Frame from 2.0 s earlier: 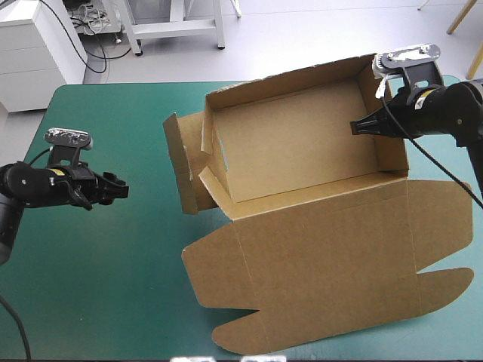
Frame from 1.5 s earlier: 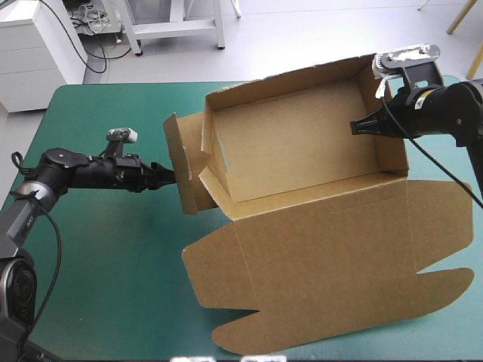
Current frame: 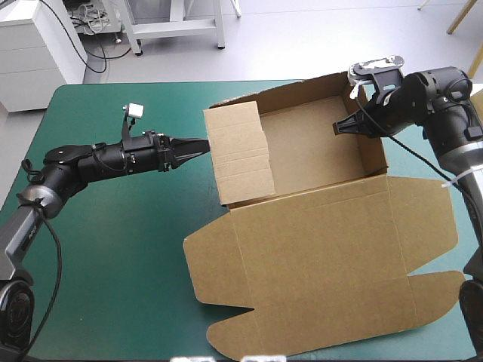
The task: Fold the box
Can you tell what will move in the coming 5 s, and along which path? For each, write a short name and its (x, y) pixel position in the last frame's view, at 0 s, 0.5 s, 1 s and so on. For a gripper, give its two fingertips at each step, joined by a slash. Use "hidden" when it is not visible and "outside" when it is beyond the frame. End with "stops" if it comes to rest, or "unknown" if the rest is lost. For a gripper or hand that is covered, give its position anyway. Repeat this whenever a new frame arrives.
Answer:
brown cardboard box: (318, 220) (311, 217) (300, 222) (290, 226) (280, 229) (258, 240) (256, 250) (257, 249) (256, 245) (254, 239) (254, 239)
left gripper: (211, 143)/(211, 148) (212, 148)/(212, 152) (211, 151)/(210, 157) (202, 155)/(200, 160) (191, 154)/(186, 158) (187, 158)/(180, 161) (193, 169)/(184, 171) (199, 178)/(186, 178) (203, 166)/(188, 166) (200, 153)/(186, 153) (170, 107)/(169, 131)
right gripper: (365, 133)/(373, 132) (354, 130)/(362, 129) (332, 133)/(340, 132) (321, 137)/(328, 136) (319, 141)/(327, 140) (309, 157)/(316, 156) (305, 171)/(312, 171) (299, 167)/(311, 166) (296, 155)/(313, 153) (297, 147)/(316, 144) (306, 133)/(329, 131)

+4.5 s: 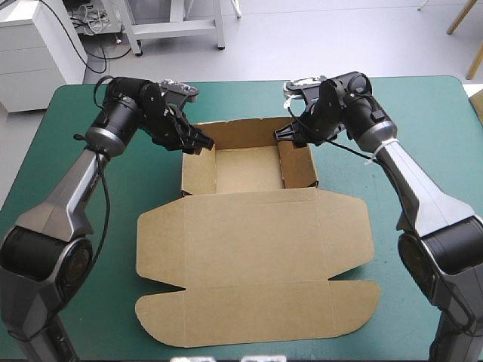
brown cardboard box: (254, 239) (254, 239) (254, 239) (254, 239) (254, 239) (278, 235) (356, 216) (410, 204) (417, 204) stops
left gripper: (200, 152)/(186, 152) (169, 108)/(169, 132) (141, 158)/(149, 189) (122, 244)/(132, 290) (109, 278)/(118, 337) (107, 282)/(115, 343) stops
right gripper: (297, 146)/(316, 144) (306, 133)/(329, 131) (313, 132)/(335, 131) (304, 148)/(323, 146) (302, 162)/(313, 159) (321, 158)/(329, 156) (413, 158)/(420, 158) (478, 162)/(480, 164) outside outside (398, 231)/(381, 266)

